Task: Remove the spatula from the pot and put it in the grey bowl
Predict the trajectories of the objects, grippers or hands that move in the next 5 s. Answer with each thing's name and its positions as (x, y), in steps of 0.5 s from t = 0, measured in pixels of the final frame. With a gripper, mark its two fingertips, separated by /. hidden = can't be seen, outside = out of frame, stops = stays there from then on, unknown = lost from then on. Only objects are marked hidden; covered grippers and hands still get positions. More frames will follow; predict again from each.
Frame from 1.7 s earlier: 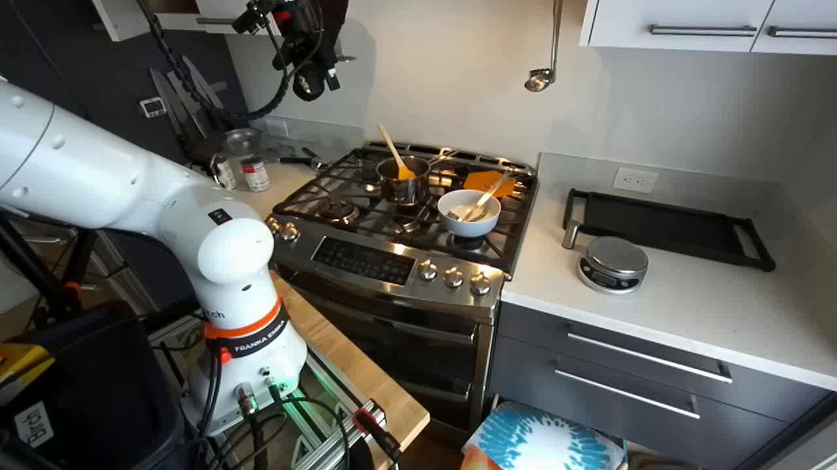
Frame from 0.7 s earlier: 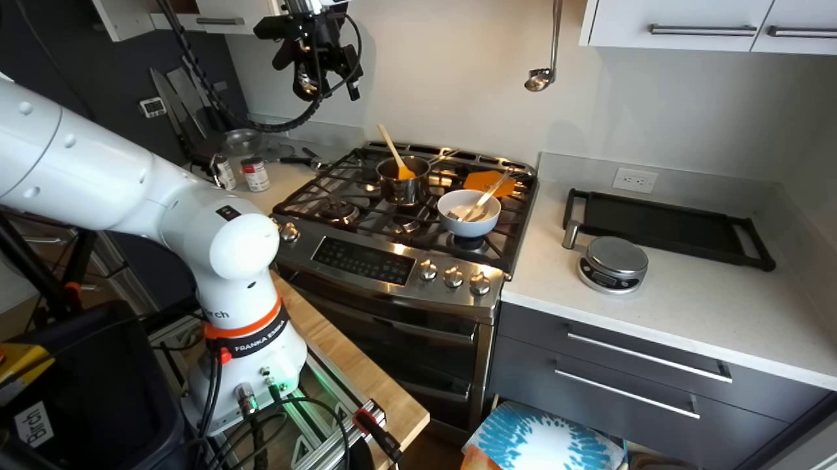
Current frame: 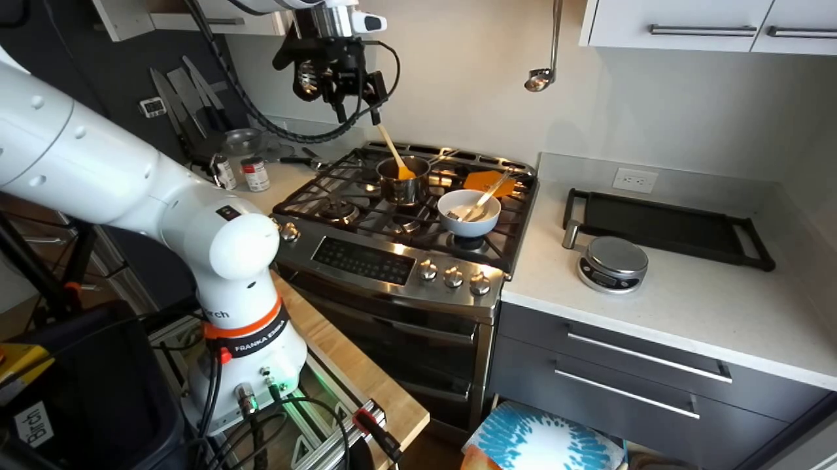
gripper: (378, 124)/(347, 123) (405, 157)/(373, 158) (425, 141)/(393, 150) (433, 120)/(406, 133) (429, 119)/(403, 132) (414, 142)/(387, 148) (414, 152)/(389, 154) (414, 156)/(393, 158) (413, 161)/(394, 162) (411, 162)/(394, 165) (398, 160)/(393, 161)

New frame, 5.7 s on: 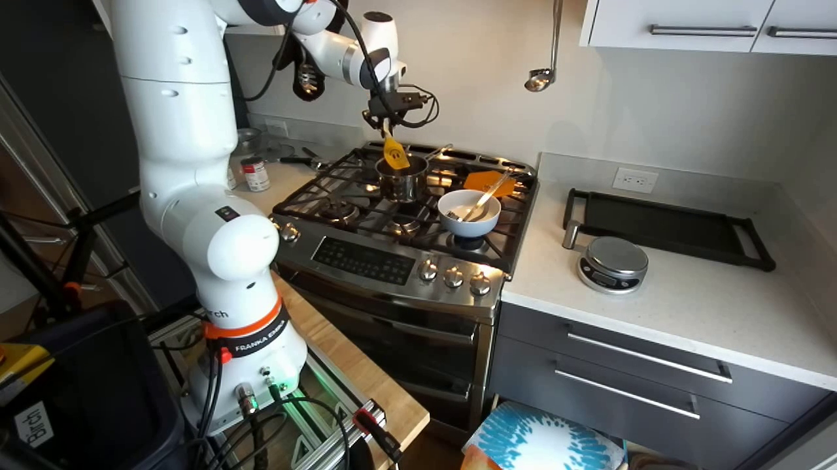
yellow spatula with wooden handle: (391, 142) (408, 145) (409, 146) (412, 152) (418, 158) (428, 161) (438, 160) (448, 158) (458, 157) (469, 157) (467, 168)
gripper: (391, 135)/(385, 137) (411, 136)/(405, 138) (412, 137)/(405, 138) (421, 145)/(413, 146) (415, 144)/(407, 145) (427, 144)/(419, 145) (437, 142)/(429, 143) (449, 134)/(441, 136) (455, 135)/(447, 137) (468, 137)/(461, 138) (467, 152)/(460, 153)

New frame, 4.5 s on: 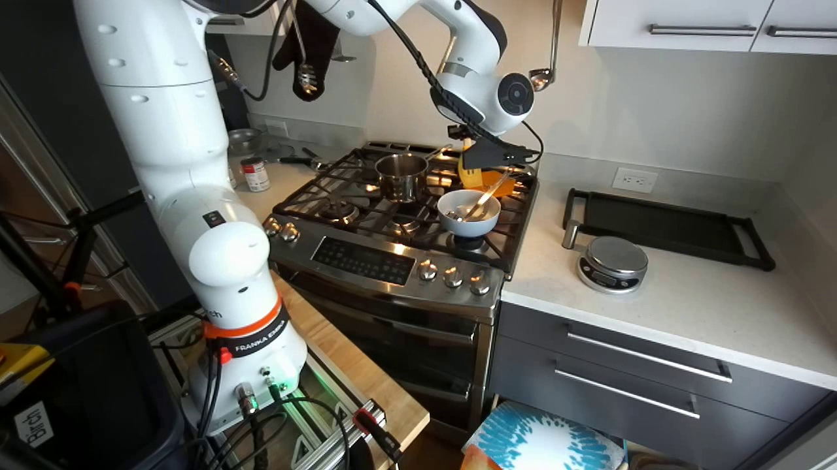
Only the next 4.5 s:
yellow spatula with wooden handle: (469, 157) (467, 169) (464, 171) (467, 182) (469, 190) (470, 195) stops
gripper: (469, 138)/(461, 138) (468, 152)/(460, 153) (465, 154)/(458, 154) (465, 163)/(458, 164) (472, 175)/(466, 175) (473, 180)/(466, 180) (474, 185)/(467, 184) (475, 186)/(468, 185) (482, 186)/(463, 184) (484, 182)/(456, 178)

